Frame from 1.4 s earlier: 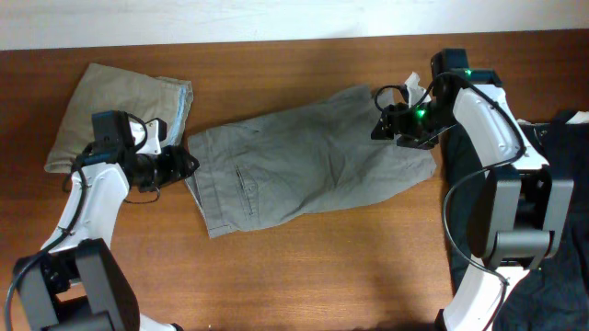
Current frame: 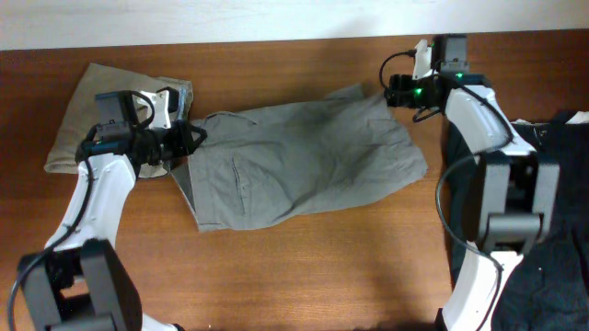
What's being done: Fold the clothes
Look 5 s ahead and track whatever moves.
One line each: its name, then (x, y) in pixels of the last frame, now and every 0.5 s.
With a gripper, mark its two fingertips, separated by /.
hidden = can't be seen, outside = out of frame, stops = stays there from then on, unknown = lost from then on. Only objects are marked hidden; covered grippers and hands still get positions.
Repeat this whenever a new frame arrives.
grey shorts: (302, 160) (297, 162) (293, 165) (290, 167) (289, 167) (298, 169) (322, 175) stops
robot's left gripper: (204, 136)/(205, 135) (202, 143)/(203, 143) (191, 182)/(191, 182) (156, 190)/(191, 181) (161, 160)/(179, 156) (200, 156)/(216, 154) (199, 154)/(221, 153) (226, 196)/(231, 196) (223, 165)/(233, 165) (192, 139)/(202, 137) (244, 210)/(254, 210)
robot's right gripper: (386, 93)/(413, 96) (379, 108)/(379, 108) (382, 84)/(382, 84) (374, 86)/(403, 92) (395, 175)/(404, 178) (398, 146)/(413, 154) (400, 187)/(400, 187) (402, 186)/(403, 187) (330, 196)/(335, 195) (362, 170)/(366, 170) (433, 172)/(433, 172)

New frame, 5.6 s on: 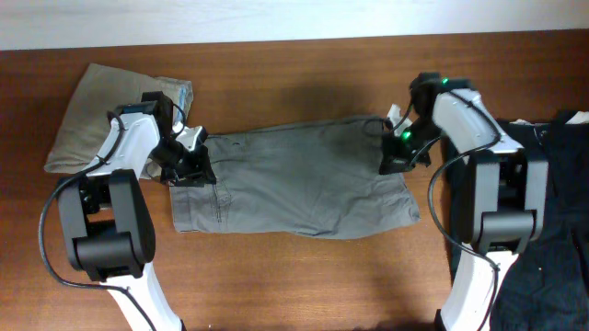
grey shorts: (297, 178) (303, 181) (311, 183) (326, 185) (328, 188) (329, 191) (256, 159) (289, 167) (303, 176) (308, 182) (311, 183)
robot's left gripper: (205, 185)/(215, 182) (198, 186)/(216, 181) (169, 184)/(196, 174) (225, 185)/(226, 185) (222, 183)/(237, 176) (226, 192)/(227, 191) (200, 119)/(201, 119) (269, 127)/(270, 127) (311, 152)/(311, 152) (335, 162)/(343, 161) (299, 186)/(316, 198)
robot's right gripper: (381, 174)/(382, 174) (393, 162)/(397, 163) (375, 185)/(376, 185) (375, 184)/(376, 184) (376, 191)/(376, 191) (378, 201)/(378, 201) (380, 164)/(380, 164) (375, 188)/(375, 188) stops

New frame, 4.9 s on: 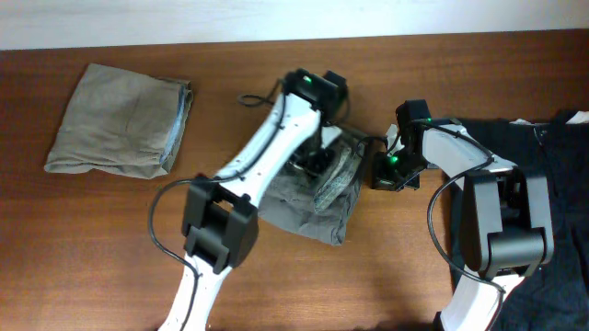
grey shorts: (311, 183) (310, 183) (308, 182) (307, 182) (307, 182) (319, 175) (333, 181) (346, 187) (352, 193) (355, 201) (357, 209)
robot's left gripper: (295, 176)/(314, 186) (317, 208)/(317, 208) (296, 155)/(317, 162) (237, 121)/(261, 124) (237, 123)/(262, 126) (237, 122)/(263, 126) (235, 123)/(264, 127) (235, 133)/(265, 137) (255, 139)/(287, 145) (303, 191)/(312, 192) (265, 199)/(270, 199)
robot's right gripper: (374, 188)/(375, 188) (374, 188)/(375, 188) (371, 176)/(383, 179) (347, 160)/(363, 160) (344, 154)/(357, 154) (358, 128)/(359, 128) (394, 178)/(410, 181) (343, 216)/(348, 217) (373, 238)/(381, 237) (375, 195)/(378, 195) (378, 245)/(379, 246)

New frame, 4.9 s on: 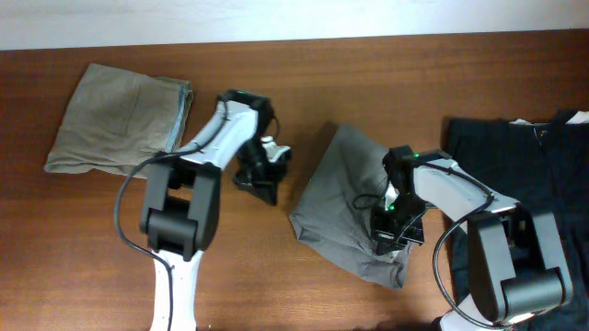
grey shorts: (356, 209) (360, 208) (355, 206) (348, 204) (330, 197) (325, 195) (326, 185) (327, 178) (335, 178) (325, 172) (235, 108)
robot's left gripper: (276, 205)/(277, 205) (306, 180)/(315, 180) (316, 191)/(316, 191) (300, 209)/(300, 209) (255, 97)/(258, 97) (289, 198)/(289, 198) (254, 136)/(277, 136) (246, 186)/(282, 177) (291, 196)/(314, 177) (303, 189)/(304, 188) (217, 97)/(218, 97)
robot's right gripper: (379, 252)/(380, 252) (377, 207)/(377, 207) (377, 236)/(377, 236) (378, 192)/(379, 192) (370, 176)/(370, 176) (372, 207)/(372, 207) (367, 185)/(367, 185) (365, 195)/(365, 195) (366, 196)/(366, 196) (371, 204)/(371, 204) (375, 159)/(375, 159)

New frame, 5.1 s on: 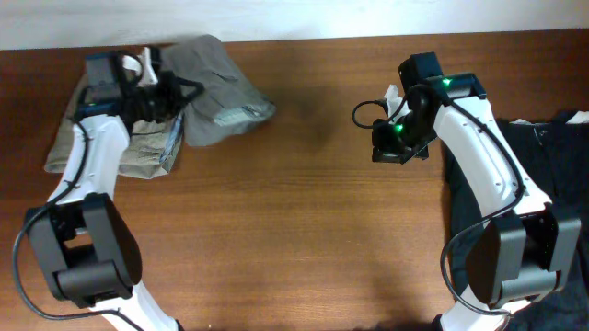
grey shorts: (214, 92) (99, 51) (124, 70) (133, 86) (125, 89) (127, 118) (125, 123) (120, 124) stops
robot's left gripper: (199, 87)/(200, 86) (90, 44)/(91, 43) (88, 25)/(88, 24) (111, 75)/(111, 74) (103, 75)/(104, 74) (92, 130)/(103, 113) (108, 125)/(108, 125) (105, 136)/(107, 135) (90, 153)/(103, 148) (113, 135)/(173, 147) (113, 135)/(173, 147)
robot's right gripper: (375, 159)/(375, 159) (375, 164)/(375, 164) (374, 165)/(374, 165) (374, 164)/(374, 164) (374, 164)/(374, 164) (374, 165)/(374, 165) (374, 165)/(374, 165) (373, 164)/(374, 164) (373, 134)/(374, 134) (412, 140)/(469, 129) (431, 106)/(495, 99)

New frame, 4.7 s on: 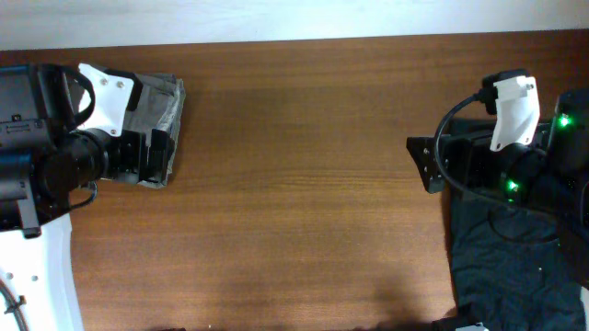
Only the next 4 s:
robot's left gripper: (113, 135)/(173, 147) (113, 136)/(172, 148) (112, 136)/(172, 148) (112, 136)/(172, 148) (98, 116)/(163, 130) (128, 189)/(188, 198) (154, 207)/(205, 214) stops
robot's right gripper: (410, 141)/(466, 130) (437, 92)/(504, 82) (411, 203)/(461, 197) (408, 203)/(455, 198) stops

